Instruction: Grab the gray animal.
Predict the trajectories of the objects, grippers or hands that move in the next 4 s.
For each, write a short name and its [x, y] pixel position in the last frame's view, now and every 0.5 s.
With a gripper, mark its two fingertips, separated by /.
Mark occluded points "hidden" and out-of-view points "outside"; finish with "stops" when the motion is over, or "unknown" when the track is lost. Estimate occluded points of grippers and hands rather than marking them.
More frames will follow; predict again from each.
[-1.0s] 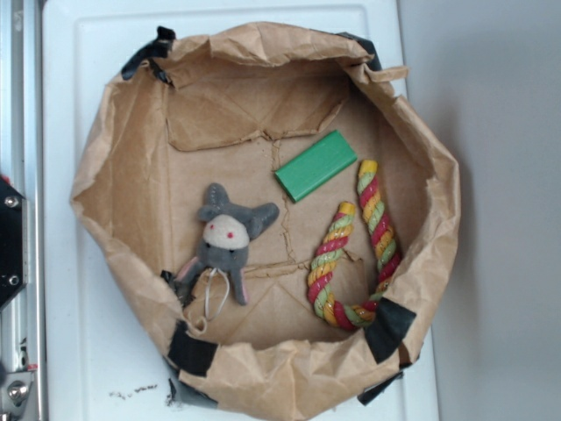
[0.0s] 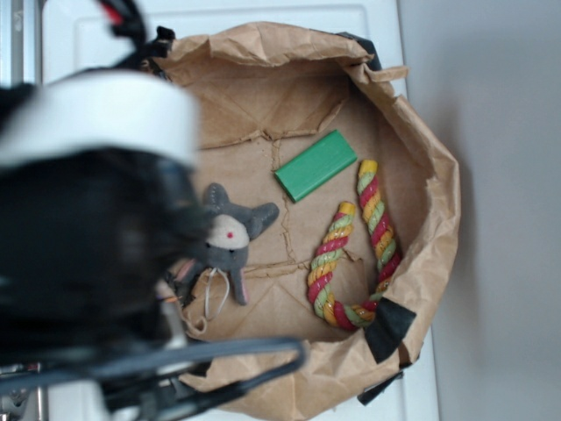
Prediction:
robot's right gripper: [136, 225]/[164, 361] [189, 219]/[227, 344] [211, 228]/[273, 328] [246, 250]/[321, 318] [241, 252]/[302, 314] [239, 249]/[299, 311] [224, 239]/[279, 298] [211, 228]/[250, 272] [241, 248]/[281, 284]

